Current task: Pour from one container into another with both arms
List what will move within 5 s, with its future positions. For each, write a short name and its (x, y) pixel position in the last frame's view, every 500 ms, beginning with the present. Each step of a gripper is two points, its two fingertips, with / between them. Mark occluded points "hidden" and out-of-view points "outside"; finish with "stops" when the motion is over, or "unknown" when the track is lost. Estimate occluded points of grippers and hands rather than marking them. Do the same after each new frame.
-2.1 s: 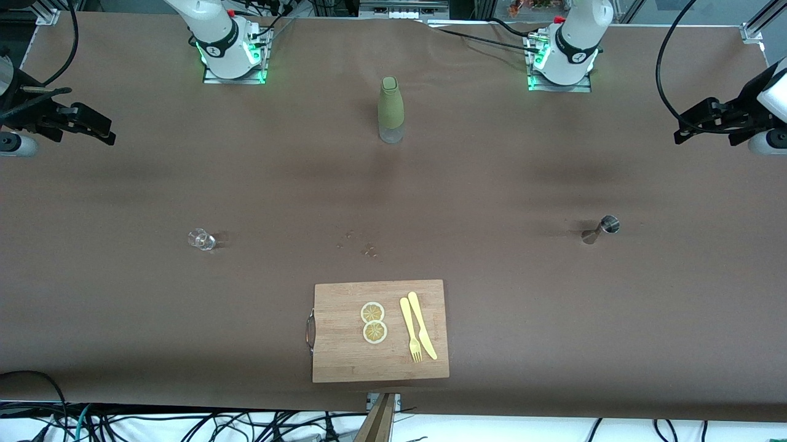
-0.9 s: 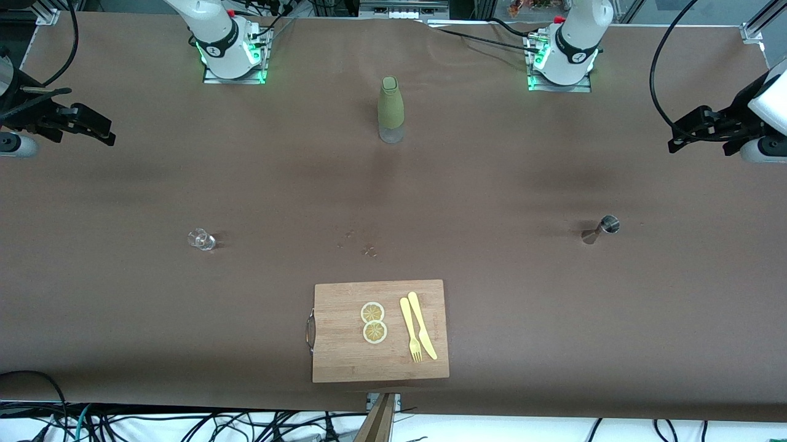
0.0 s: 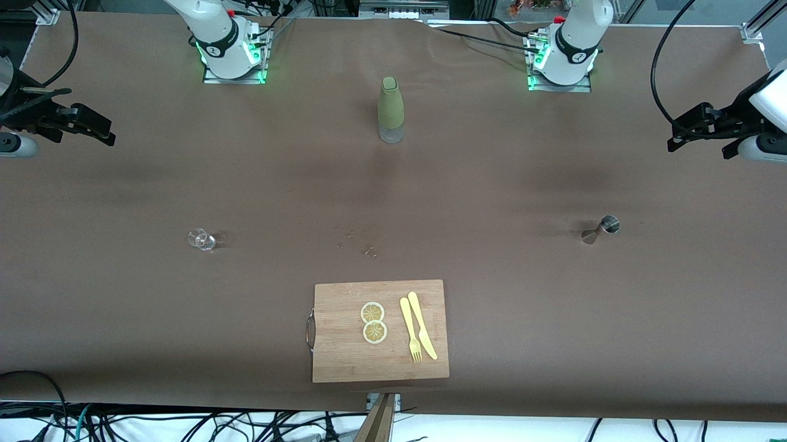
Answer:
robot's left gripper: (670, 147)/(721, 153) (705, 164)/(748, 174) (725, 159)/(764, 175) (729, 160)/(760, 182) (737, 159)/(760, 185) (733, 165)/(750, 193) (722, 179)/(732, 208) (708, 188)/(714, 218) (698, 189)/(699, 221) (681, 194)/(681, 228) (666, 200)/(665, 234)
robot's right gripper: (61, 138)/(110, 141) (61, 138)/(110, 142) (61, 138)/(110, 142) (63, 140)/(112, 143) (79, 155)/(125, 155) (90, 181)/(132, 170) (106, 206)/(134, 182) (124, 227)/(136, 196) (147, 246)/(157, 212) (166, 250)/(175, 217) (183, 247)/(190, 216)

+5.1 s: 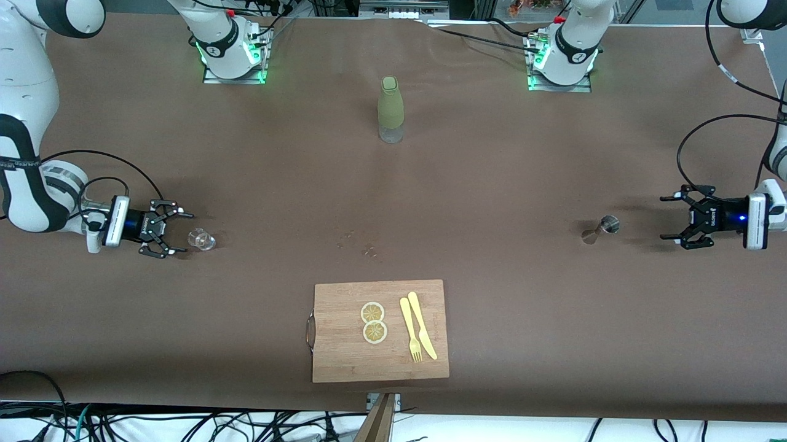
small clear glass: (202, 239) (202, 239) (202, 239) (202, 241) (202, 243) (202, 251) (202, 260) (206, 264) (211, 268) (216, 272) (233, 275)
metal jigger: (601, 230) (601, 230) (601, 230) (601, 230) (601, 230) (601, 230) (601, 230) (600, 233) (600, 236) (597, 240) (580, 249)
robot's left gripper: (661, 202)/(661, 236) (641, 204)/(643, 239) (630, 209)/(632, 242) (614, 217)/(617, 249) (601, 218)/(604, 250) (589, 218)/(591, 250) (583, 224)/(584, 245) (583, 234)/(583, 238) (584, 235)/(585, 239) (577, 241)/(577, 244) (560, 248)/(560, 252)
robot's right gripper: (186, 248)/(192, 217) (191, 254)/(198, 223) (200, 255)/(206, 224) (204, 252)/(208, 230) (206, 252)/(209, 235) (199, 260)/(203, 244) (205, 271)/(209, 254) (212, 278)/(216, 261) (215, 281)/(219, 263) (219, 284)/(224, 266) (236, 287)/(241, 268)

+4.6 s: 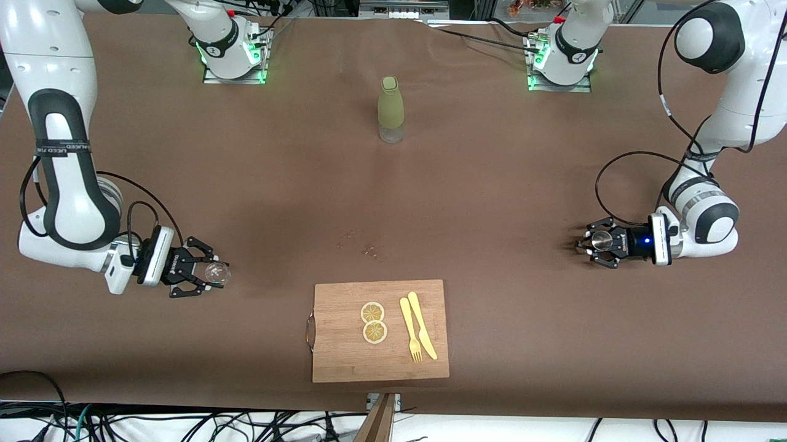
small clear glass: (218, 274) (239, 275) (273, 272) (303, 266) (326, 259) (340, 255) (351, 251) (361, 248) (370, 243) (375, 239) (375, 238)
metal jigger: (595, 243) (574, 251) (529, 254) (487, 254) (455, 251) (434, 247) (419, 243) (403, 238) (394, 237) stops
robot's left gripper: (574, 243)/(575, 247) (552, 251)/(553, 255) (507, 256)/(508, 260) (464, 254)/(464, 258) (433, 251)/(433, 255) (412, 247)/(412, 251) (394, 245)/(394, 248) (379, 239)/(380, 243) (374, 240)/(375, 244) (366, 239)/(367, 243) (366, 240)/(367, 243)
robot's right gripper: (222, 285)/(226, 267) (244, 288)/(249, 269) (275, 287)/(280, 268) (305, 280)/(310, 261) (322, 274)/(327, 255) (336, 266)/(341, 247) (348, 260)/(354, 242) (353, 257)/(360, 239) (359, 253)/(365, 235) stops

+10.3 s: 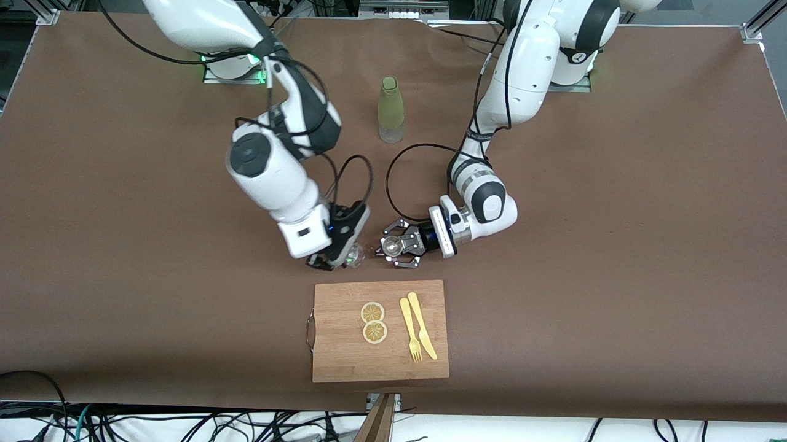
small clear glass: (353, 254) (302, 271) (253, 284) (218, 265) (196, 252) (190, 246) (185, 240) (179, 238) stops
metal jigger: (391, 247) (425, 263) (461, 279) (512, 279) (551, 268) (575, 257) (595, 246) (598, 238) (604, 230) stops
robot's left gripper: (372, 252)/(373, 256) (399, 276)/(400, 279) (435, 287)/(437, 291) (488, 284)/(489, 288) (525, 270)/(526, 273) (550, 256)/(550, 260) (572, 248)/(572, 252) (572, 237)/(572, 240) (584, 231)/(585, 235) stops
robot's right gripper: (341, 267)/(351, 249) (298, 294)/(310, 276) (253, 300)/(265, 281) (220, 278)/(229, 259) (198, 264)/(206, 246) (197, 255)/(203, 237) (190, 250)/(197, 233) (184, 245)/(190, 229) (180, 251)/(187, 235) (180, 253)/(189, 235) (165, 253)/(178, 224)

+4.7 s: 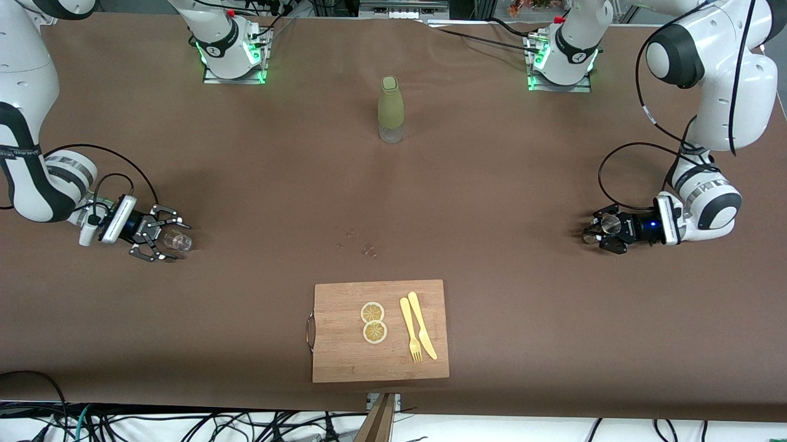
robot's left gripper: (583, 230)/(583, 234) (581, 230)/(581, 233) (579, 229)/(580, 234) (580, 217)/(585, 245) (589, 213)/(594, 245) (623, 212)/(628, 244) (653, 224)/(659, 257) (684, 237)/(698, 272) (685, 250)/(708, 277) (661, 252)/(690, 271) (646, 251)/(679, 265)
robot's right gripper: (176, 256)/(188, 229) (151, 251)/(165, 221) (109, 236)/(126, 205) (93, 221)/(119, 194) (107, 218)/(142, 202) (133, 214)/(174, 212) (110, 176)/(155, 180) (64, 138)/(111, 146) (51, 146)/(98, 155) stops

